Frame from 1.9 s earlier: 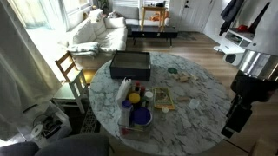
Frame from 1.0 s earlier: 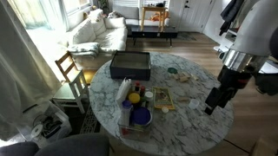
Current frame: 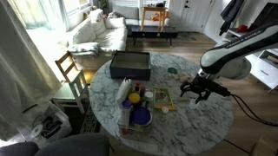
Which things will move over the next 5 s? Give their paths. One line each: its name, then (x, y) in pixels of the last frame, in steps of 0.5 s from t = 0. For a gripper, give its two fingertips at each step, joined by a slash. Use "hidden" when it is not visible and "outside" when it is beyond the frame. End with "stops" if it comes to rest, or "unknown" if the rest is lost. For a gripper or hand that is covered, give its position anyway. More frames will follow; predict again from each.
gripper: (196, 103)/(182, 97) (193, 99)/(181, 91) (193, 102)/(181, 94) (190, 104)/(178, 97) (188, 108)/(175, 100) (186, 106)/(173, 97) (200, 101)/(188, 92) (209, 110)/(196, 100) (204, 111)/(194, 99) (197, 111)/(191, 104) (197, 109)/(192, 103)

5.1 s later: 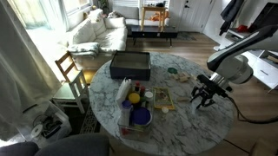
clear plastic scoop: (195, 106) (198, 109) (198, 110) (196, 110) (194, 110) (194, 110) (194, 110) (193, 110) (194, 109) (193, 103) (191, 94)
gripper: (197, 109)/(191, 103) (202, 113)/(194, 109) (203, 111)/(195, 109) (204, 111)/(189, 106) (202, 110)/(188, 103) (205, 114)/(193, 106) (200, 116)/(191, 106) (198, 115)/(191, 106) (196, 113)/(192, 107) (198, 105)/(193, 99) (196, 93)/(190, 89)

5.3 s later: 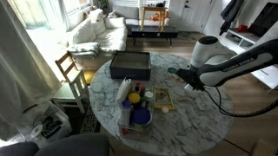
gripper: (194, 89)/(188, 85) (193, 88)/(187, 84) (190, 84)/(183, 81) (187, 84)/(180, 83) (186, 87)/(180, 86) (189, 88)/(177, 86) (193, 89)/(181, 85) (193, 96)/(181, 90) (192, 100)/(180, 93) (191, 102)/(180, 95) (186, 101)/(182, 98)

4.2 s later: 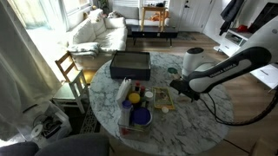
long wooden block: (183, 99) (183, 99) (183, 99) (183, 99) (183, 99) (184, 97) (185, 90) (186, 88) stops
gripper: (192, 101)/(180, 94) (190, 103)/(181, 97) (186, 101)/(182, 98) (189, 102)/(179, 95) (187, 103)/(181, 98) (188, 99)/(185, 96) (190, 89)/(187, 87) (189, 89)/(185, 86) stops

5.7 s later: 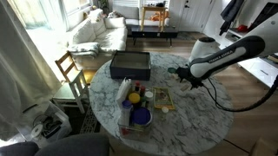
small wooden block: (176, 77) (176, 77) (176, 77) (176, 77) (176, 77) (176, 77) (176, 77) (176, 77) (177, 76) (179, 74) (183, 73)
gripper: (191, 89)/(181, 83) (194, 85)/(183, 77) (195, 82)/(185, 75) (191, 77)/(181, 71) (188, 76)/(178, 71) (186, 73)/(175, 71) (181, 73)/(171, 73) (178, 75)/(171, 77) (175, 76)/(172, 77) (178, 70)/(175, 71) (186, 70)/(183, 71)

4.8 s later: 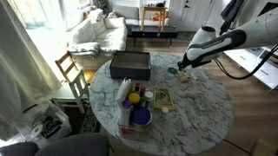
small wooden block: (181, 72) (186, 74) (186, 75) (186, 75) (185, 75) (186, 77) (188, 80) (187, 82) stops
gripper: (183, 69)/(180, 70) (189, 73)/(185, 74) (187, 76)/(183, 76) (188, 76)/(184, 76) (188, 77)/(184, 76) (188, 80)/(183, 79) (191, 82)/(186, 81) (189, 84)/(185, 83) stops

